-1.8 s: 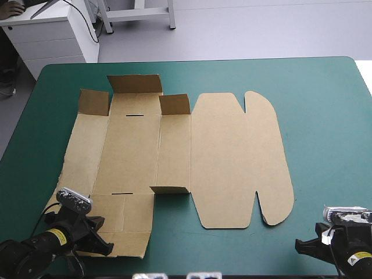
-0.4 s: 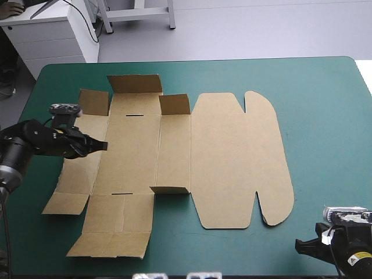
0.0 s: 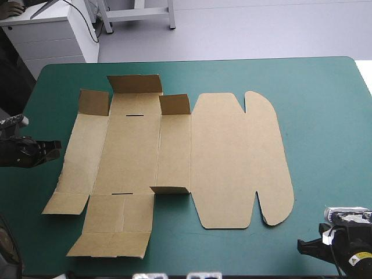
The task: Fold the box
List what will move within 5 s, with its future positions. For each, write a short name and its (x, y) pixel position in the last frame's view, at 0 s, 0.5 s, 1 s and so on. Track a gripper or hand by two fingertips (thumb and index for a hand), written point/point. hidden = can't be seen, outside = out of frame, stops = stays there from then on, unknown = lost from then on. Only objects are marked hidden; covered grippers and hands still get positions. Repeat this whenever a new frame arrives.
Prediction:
brown cardboard box: (173, 162) (173, 162) (173, 162) (174, 162) (174, 162) (179, 174) (196, 172) (208, 176) (219, 182) (231, 191) (232, 190)
left gripper: (60, 144)/(59, 154) (60, 156)/(64, 168) (70, 173)/(64, 177) (84, 168)/(76, 173) (97, 163)/(88, 168) (97, 160)/(93, 163) (125, 132)/(121, 133) (159, 121)/(157, 119) (192, 117)/(190, 113) (212, 117)/(212, 113) (214, 118)/(214, 112)
right gripper: (299, 246)/(320, 229) (299, 246)/(320, 229) (299, 246)/(320, 229) (299, 246)/(320, 229) (299, 245)/(320, 229) (299, 245)/(320, 229) (299, 245)/(320, 229) (299, 245)/(320, 229) (299, 245)/(320, 229) (300, 242)/(322, 226) (311, 193)/(333, 179)

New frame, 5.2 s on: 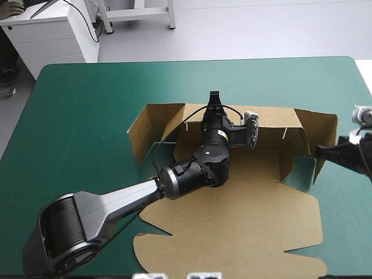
right gripper: (317, 151)/(339, 141) (302, 92)/(324, 97) (301, 100)/(318, 105) (300, 110)/(313, 116) (300, 122)/(310, 127) (300, 138)/(310, 140) (300, 154)/(310, 154) (295, 158)/(306, 158) (290, 160)/(302, 161) (299, 154)/(314, 156) (303, 159)/(319, 157)

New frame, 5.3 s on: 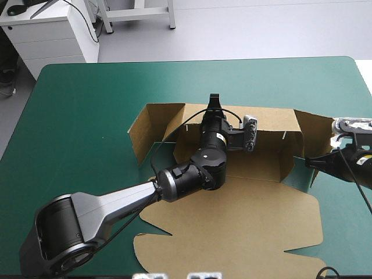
right gripper: (306, 162)/(323, 158) (309, 166)/(328, 158) (314, 123)/(334, 121) (303, 104)/(321, 108) (298, 107)/(313, 112) (294, 116)/(308, 120) (291, 133)/(305, 134) (289, 150)/(302, 148) (288, 162)/(298, 156) (288, 170)/(293, 157) (286, 169)/(288, 153)

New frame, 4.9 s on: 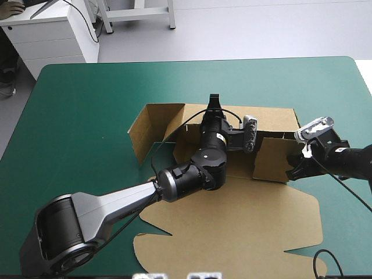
brown cardboard box: (227, 190) (228, 189) (228, 189) (228, 188) (228, 186) (229, 186) (220, 185) (212, 185) stops
left gripper: (214, 120)/(214, 115) (214, 121)/(214, 114) (214, 126)/(215, 109) (226, 135)/(229, 115) (249, 154)/(257, 138) (234, 109)/(203, 100) (160, 100)/(132, 87) (84, 91)/(61, 74) (89, 113)/(70, 102) (93, 132)/(78, 126) (93, 134)/(78, 127)
right gripper: (288, 176)/(289, 158) (282, 156)/(287, 143) (281, 152)/(287, 146) (282, 151)/(288, 146) (283, 149)/(288, 145) (284, 148)/(289, 144) (274, 139)/(279, 137) (264, 130)/(270, 129) (257, 124)/(263, 124) (252, 116)/(258, 117) (253, 98)/(266, 101)

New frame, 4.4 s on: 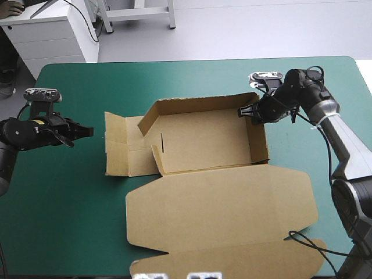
brown cardboard box: (215, 189) (213, 188) (212, 187) (213, 187) (217, 179) (213, 157) (208, 148) (203, 151) (199, 157) (194, 161) (191, 163)
left gripper: (93, 132)/(78, 126) (93, 134)/(78, 127) (94, 136)/(79, 128) (94, 134)/(79, 128) (81, 124)/(75, 116) (86, 114)/(83, 106) (103, 108)/(101, 101) (115, 111)/(112, 104) (122, 118)/(120, 113) (125, 121)/(121, 119) (124, 121)/(119, 123)
right gripper: (252, 119)/(257, 119) (253, 101)/(265, 103) (254, 102)/(268, 104) (254, 128)/(263, 127) (263, 117)/(268, 116) (273, 96)/(279, 95) (276, 87)/(281, 86) (265, 88)/(271, 87) (249, 90)/(255, 89) (239, 92)/(244, 91) (232, 93)/(238, 92)
human hand: (19, 4)/(24, 8) (19, 4)/(24, 8) (19, 4)/(24, 8) (19, 4)/(24, 8) (14, 2)/(17, 6) outside (19, 4)/(24, 8) (19, 4)/(24, 8) (19, 4)/(24, 8) outside outside

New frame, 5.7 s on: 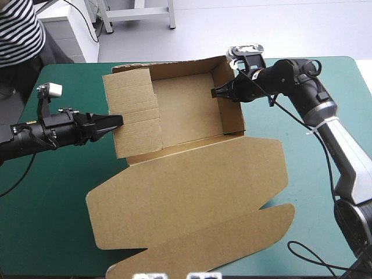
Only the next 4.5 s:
brown cardboard box: (186, 165) (177, 171) (170, 174) (172, 180) (176, 196) (176, 199) (177, 202) (179, 202) (182, 202) (183, 202)
left gripper: (123, 120)/(116, 128) (117, 129)/(112, 135) (111, 133)/(101, 138) (118, 137)/(104, 137) (130, 147)/(117, 148) (139, 152)/(127, 150) (142, 159)/(128, 155) (137, 148)/(121, 140) (130, 129)/(112, 117) (101, 146)/(84, 123)
right gripper: (223, 95)/(228, 94) (208, 100)/(214, 98) (203, 103)/(209, 101) (207, 111)/(213, 110) (215, 132)/(221, 131) (221, 143)/(227, 142) (218, 147)/(231, 146) (218, 137)/(234, 136) (220, 122)/(238, 122) (225, 129)/(242, 129)

